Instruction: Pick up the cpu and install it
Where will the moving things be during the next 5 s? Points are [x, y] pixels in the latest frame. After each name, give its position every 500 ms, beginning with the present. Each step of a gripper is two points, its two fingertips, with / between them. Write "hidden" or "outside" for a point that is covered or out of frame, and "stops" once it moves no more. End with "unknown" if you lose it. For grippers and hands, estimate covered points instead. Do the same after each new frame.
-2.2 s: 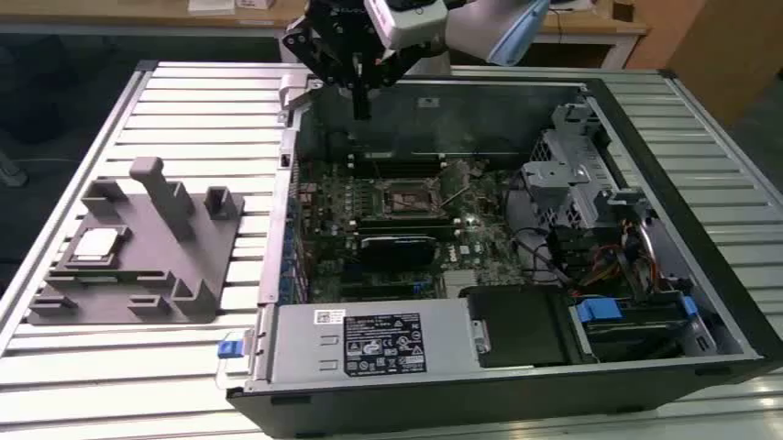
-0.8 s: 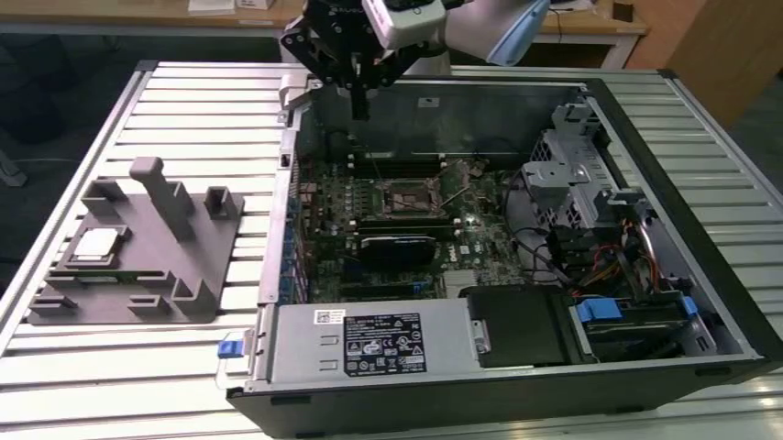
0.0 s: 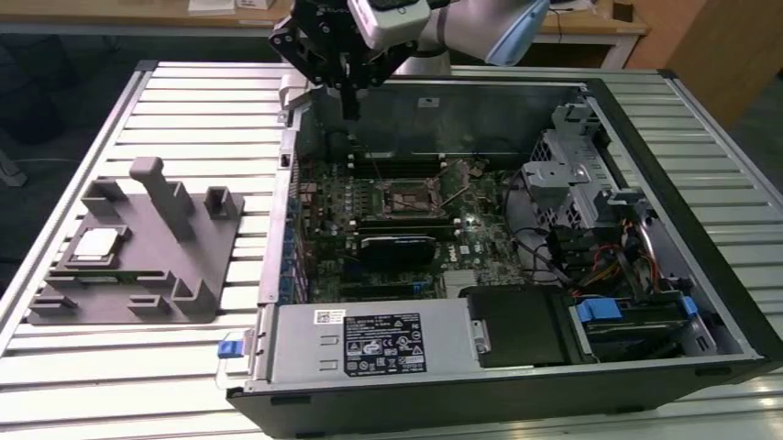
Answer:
gripper: [349, 115]/[349, 115] [343, 115]/[343, 115] [335, 115]/[335, 115] [326, 115]/[325, 115] [318, 115]/[317, 115] [309, 115]/[309, 115] [302, 115]/[301, 115] [294, 115]/[293, 115] [287, 115]/[286, 115] [279, 115]/[279, 115] [271, 115]/[271, 115]

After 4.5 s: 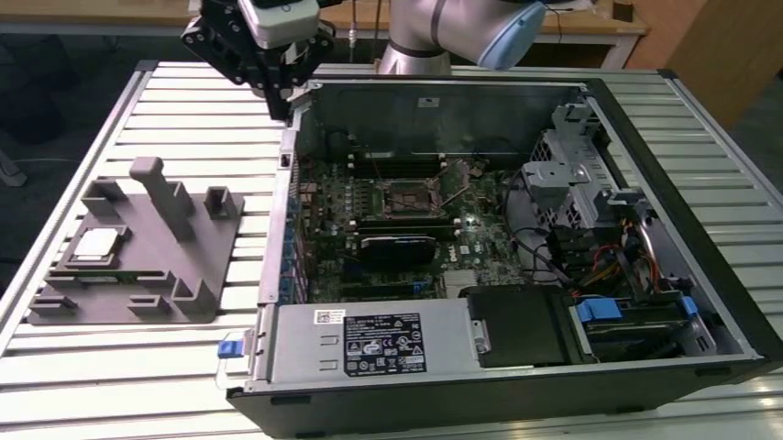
gripper: [279, 115]/[279, 115] [271, 115]/[271, 115] [263, 115]/[263, 115] [252, 115]/[251, 115] [240, 115]/[239, 115] [230, 116]/[229, 116] [223, 117]/[222, 117] [216, 119]/[215, 119] [206, 121]/[205, 121] [197, 123]/[196, 123] [188, 125]/[187, 125]

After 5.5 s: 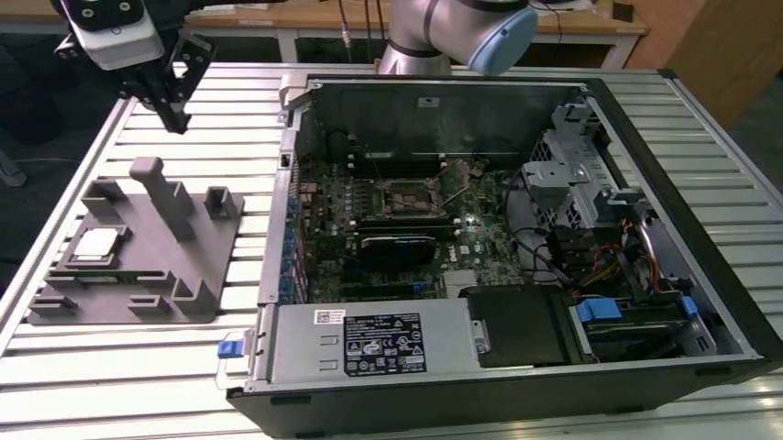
gripper: [178, 127]/[177, 127] [168, 129]/[168, 129] [159, 131]/[158, 131] [147, 133]/[147, 133] [136, 136]/[135, 136] [125, 139]/[124, 139] [116, 144]/[116, 144] [110, 149]/[110, 149] [105, 155]/[105, 155] [100, 160]/[100, 160] [97, 167]/[97, 167]

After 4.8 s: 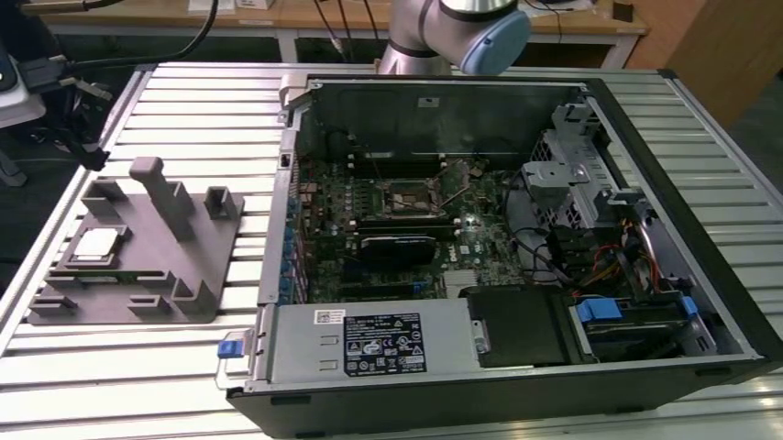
gripper: [98, 164]/[97, 164] [96, 170]/[95, 170] [94, 175]/[94, 175] [92, 178]/[91, 178] [91, 179]/[90, 179] [91, 179]/[90, 179] [89, 180]/[89, 180] [85, 181]/[84, 181] [79, 185]/[79, 185] [78, 188]/[78, 188] [76, 192]/[75, 192]

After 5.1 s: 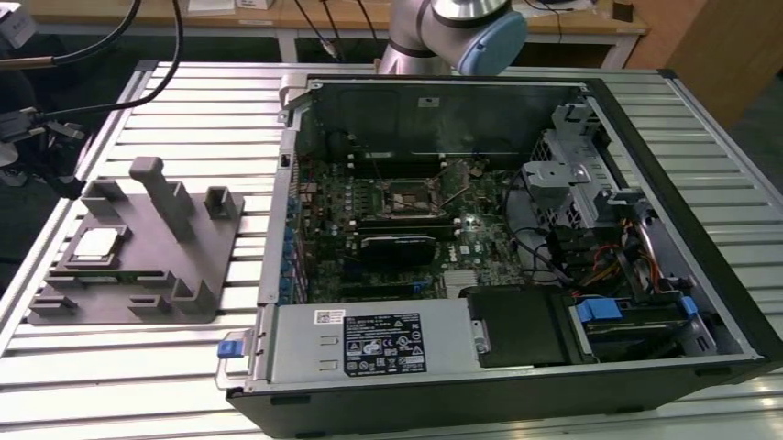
gripper: [76, 192]/[75, 192] [76, 196]/[75, 196] [76, 199]/[75, 199] [74, 202]/[74, 202] [74, 206]/[74, 206] [76, 209]/[76, 209] [78, 212]/[77, 212] [78, 214]/[78, 214] [80, 216]/[79, 216] [82, 219]/[81, 219] [84, 223]/[84, 223]

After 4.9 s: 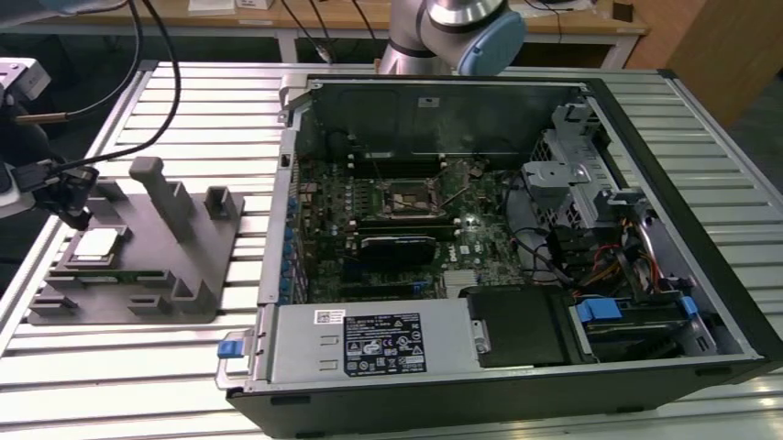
gripper: [84, 222]/[83, 222] [86, 228]/[85, 228] [88, 232]/[88, 232] [91, 234]/[91, 234] [94, 237]/[93, 237] [96, 236]/[95, 236] [96, 237]/[96, 237] [96, 238]/[95, 238] [96, 238]/[95, 238] [98, 238]/[93, 238] [107, 237]/[83, 238]

